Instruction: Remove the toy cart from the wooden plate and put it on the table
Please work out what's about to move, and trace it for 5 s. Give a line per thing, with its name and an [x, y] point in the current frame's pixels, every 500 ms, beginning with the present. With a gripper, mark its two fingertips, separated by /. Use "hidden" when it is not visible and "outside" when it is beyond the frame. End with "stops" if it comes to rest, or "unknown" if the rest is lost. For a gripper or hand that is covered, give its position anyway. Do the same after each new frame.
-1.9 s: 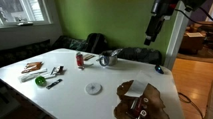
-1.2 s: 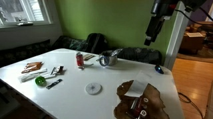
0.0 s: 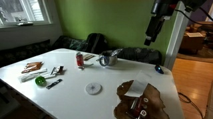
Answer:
gripper: [152, 42]/[147, 45] [152, 42]/[147, 45] [146, 42]/[140, 46] [140, 61]/[136, 68] [144, 76]/[148, 87] [144, 81]/[151, 93] [133, 96]/[147, 108] [122, 104]/[138, 114] [124, 105]/[140, 115] [129, 103]/[144, 112] [137, 101]/[151, 108]

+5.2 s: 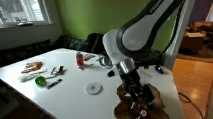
red toy cart: [139, 108] [139, 109] [140, 110] [140, 110] [140, 109] [132, 95] [123, 77] [118, 75] [108, 79] [98, 81] [96, 82]
translucent plastic sheet: [138, 85] [138, 85] [139, 86] [140, 87] [141, 88] [142, 90] stops
small metal bar: [134, 104] [134, 104] [135, 105] hidden hidden hidden [140, 108] stops
gripper: [137, 101]/[151, 108] [137, 102]/[151, 108] [139, 105]/[153, 110] [148, 110]/[154, 111] [147, 111]/[148, 111] [129, 95]/[130, 95] [125, 75]/[125, 76] [119, 73]/[119, 73] [109, 83]/[109, 83] [98, 82]/[98, 82] [98, 82]/[98, 83]

